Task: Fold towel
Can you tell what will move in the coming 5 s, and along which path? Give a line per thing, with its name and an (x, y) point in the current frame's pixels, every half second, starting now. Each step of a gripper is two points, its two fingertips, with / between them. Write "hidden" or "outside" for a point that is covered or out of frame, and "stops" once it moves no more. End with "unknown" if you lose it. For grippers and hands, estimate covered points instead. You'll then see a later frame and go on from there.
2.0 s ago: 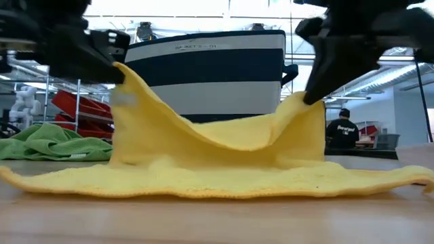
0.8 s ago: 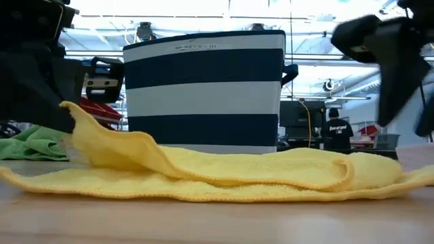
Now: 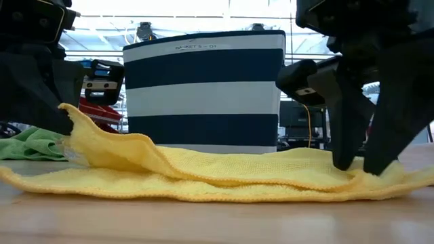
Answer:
yellow towel: (216, 170) (216, 170) (216, 170) (216, 170) (216, 171) (217, 173) (217, 174) (217, 174) (219, 170) (218, 159) (214, 164)
robot's left gripper: (69, 129)/(69, 129) (69, 129)/(69, 129) (72, 129)/(72, 129) (72, 129)/(72, 129) (72, 129)/(72, 129) (71, 133)/(71, 133) (72, 133)/(71, 133) (72, 133)/(72, 133) (72, 133)/(72, 133) (72, 109)/(72, 109) (49, 111)/(47, 111)
robot's right gripper: (365, 171)/(341, 167) (367, 175)/(365, 174) (373, 156)/(371, 156) (385, 170)/(336, 166) (369, 176)/(359, 175) (384, 165)/(354, 165) (382, 167)/(363, 167) (382, 169)/(381, 169) (356, 123)/(356, 123) (391, 133)/(391, 133) (399, 129)/(395, 128)

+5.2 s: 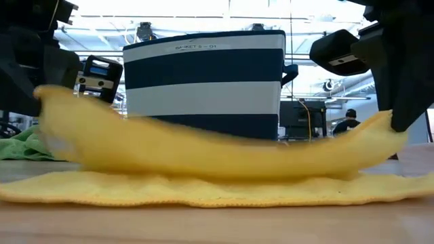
yellow towel: (213, 166) (217, 177) (217, 179) (217, 179) (217, 179) (217, 179) (209, 178) (185, 170) (150, 155) (110, 149) (85, 149)
robot's left gripper: (48, 110)/(28, 109) (83, 116)/(48, 114) (121, 122)/(97, 121) (139, 125)/(121, 124) (140, 125)/(123, 124) (140, 125)/(123, 124) (138, 129)/(120, 128) (136, 132)/(118, 132) (143, 131)/(127, 131) (153, 135)/(140, 136) (158, 139)/(147, 140)
robot's right gripper: (394, 128)/(389, 128) (401, 131)/(396, 131) outside/(421, 130) (424, 109)/(367, 114) (426, 154)/(377, 151) outside/(412, 191) (420, 199)/(416, 198) (330, 130)/(330, 130) (238, 64)/(238, 64) (157, 54)/(157, 54) (75, 64)/(75, 61)

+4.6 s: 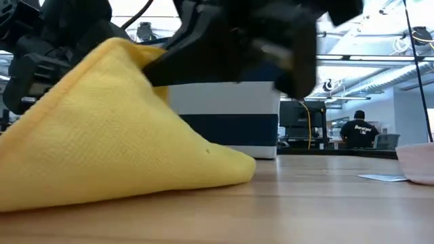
yellow towel: (99, 149) (80, 149) (65, 151) (67, 158) (70, 165) (73, 171) (85, 164) (137, 159) (188, 156) (188, 156) (197, 156)
robot's left gripper: (154, 135)/(142, 136) (158, 139)/(148, 140) (158, 140)/(147, 142) (158, 140)/(148, 142) (153, 148)/(142, 150) (156, 145)/(147, 148) (159, 142)/(150, 144) (170, 133)/(163, 136) (178, 109)/(169, 111) (173, 117)/(160, 118) (185, 145)/(173, 146)
robot's right gripper: (138, 74)/(137, 73) (52, 68)/(51, 65) (19, 55)/(20, 52) (29, 78)/(32, 60) (73, 117)/(77, 97) (72, 108)/(82, 111) (124, 184)/(128, 174) (201, 209)/(193, 193) (221, 122)/(214, 114) outside outside

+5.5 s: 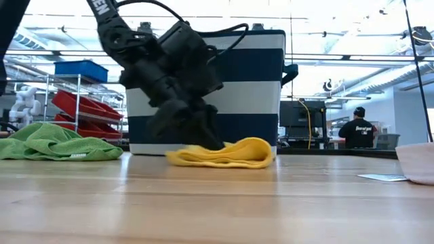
pale pink cloth: (422, 163) (422, 163) (422, 163) (421, 164) (414, 166) (397, 161) (380, 152) (372, 141) (368, 134) (367, 134) (364, 140)
robot's left gripper: (228, 154)/(224, 157) (254, 125)/(252, 126) (272, 101)/(267, 101) (276, 94)/(270, 94) (276, 93)/(269, 93) (274, 91)/(266, 91) (270, 88)/(256, 94) (278, 107)/(267, 119) (281, 103)/(272, 113) (281, 98)/(278, 102) (278, 101)/(278, 101)
robot's right gripper: outside outside outside outside outside outside/(433, 185) (363, 145)/(363, 145) (317, 98)/(317, 98) (316, 101)/(316, 101) (317, 104)/(317, 104) (329, 107)/(322, 111)

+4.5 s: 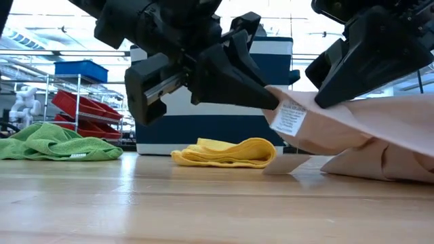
pale pink cloth: (368, 134) (364, 140) (361, 146) (359, 151) (356, 151) (345, 152) (341, 150) (343, 143) (349, 118) (342, 81) (297, 121)
robot's left gripper: (280, 99)/(277, 103) (279, 101)/(279, 101) (244, 112)/(244, 112) (232, 123)/(232, 123) (233, 118)/(233, 118) (237, 117)/(237, 117) (242, 112)/(242, 112) (243, 111)/(243, 111) (247, 86)/(247, 86) outside outside
robot's right gripper: (317, 104)/(317, 104) (325, 106)/(320, 109) outside/(392, 110) outside outside (422, 169)/(396, 166) (372, 186)/(357, 179) (351, 183)/(350, 182) (376, 53)/(376, 53) outside outside

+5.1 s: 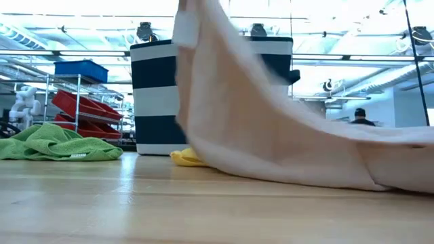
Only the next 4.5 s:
pale pink cloth: (286, 131) (291, 146) (291, 147) (314, 136) (329, 122) (323, 131) (313, 153) (307, 160) (291, 151) (279, 140)
robot's left gripper: outside (197, 49)/(197, 49) (201, 62)/(201, 62) (190, 69)/(190, 69) (172, 67)/(172, 67) (176, 74)/(176, 74) (181, 121)/(181, 121) (208, 109)/(208, 109) (208, 47)/(208, 47) (198, 44)/(198, 44)
robot's right gripper: outside outside/(412, 55) outside outside outside (422, 100)/(395, 101) (420, 101)/(389, 100) (380, 62)/(357, 68) (237, 44)/(242, 49) (209, 15)/(216, 20)

